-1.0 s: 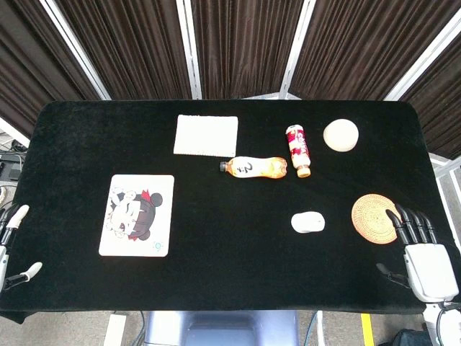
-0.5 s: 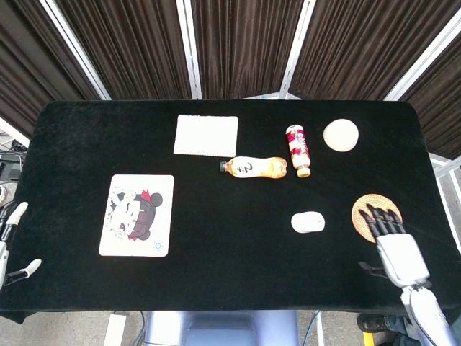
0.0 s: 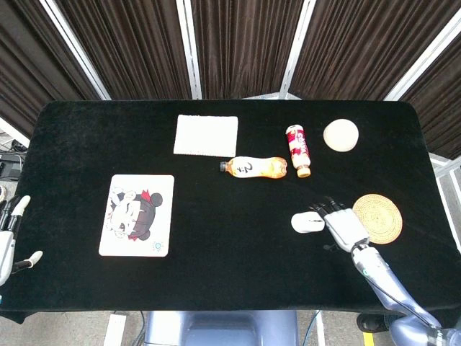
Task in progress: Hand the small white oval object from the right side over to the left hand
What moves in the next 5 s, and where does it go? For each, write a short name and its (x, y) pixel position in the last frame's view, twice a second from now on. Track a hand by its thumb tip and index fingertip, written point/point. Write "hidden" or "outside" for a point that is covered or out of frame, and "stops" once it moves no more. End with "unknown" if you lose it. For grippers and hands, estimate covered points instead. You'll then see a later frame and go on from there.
white computer mouse: (308, 222) (308, 222) (293, 225) (248, 234) (220, 244) (217, 248) stops
left robot hand: (41, 252)/(29, 197) (41, 250)/(29, 195) (40, 249)/(28, 194) (45, 250)/(32, 195) (37, 249)/(22, 195) (37, 249)/(23, 195) (65, 239)/(65, 186) (128, 237)/(142, 207) (197, 240)/(211, 234) (225, 247)/(241, 244) (215, 251)/(235, 253)
right robot hand: (324, 247)/(311, 208) (316, 241)/(302, 208) (300, 236)/(285, 213) (245, 239)/(232, 234) (220, 251)/(210, 251) (209, 257)/(194, 265) (260, 218)/(241, 205) (339, 230)/(326, 189) (388, 259)/(391, 205) (400, 262)/(408, 208) (403, 259)/(414, 207)

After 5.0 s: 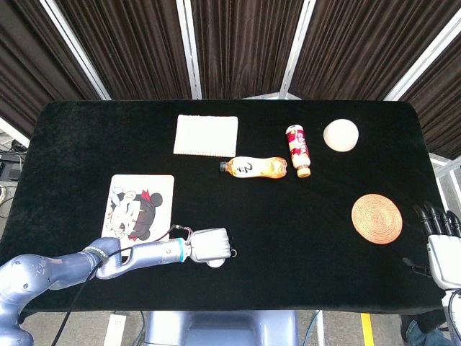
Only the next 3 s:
white computer mouse: (215, 249) (181, 231) (143, 221) (133, 219) stops
left robot hand: (215, 251)/(235, 253) (180, 235)/(201, 236) (140, 227)/(159, 229) (130, 231)/(147, 235) (138, 230)/(157, 226) (150, 223)/(164, 213) (116, 218)/(129, 181)
right robot hand: (403, 259)/(414, 207) (394, 264)/(400, 210) (386, 263)/(391, 210) (386, 262)/(390, 209) (391, 261)/(396, 208) (388, 262)/(392, 209) (384, 263)/(389, 210)

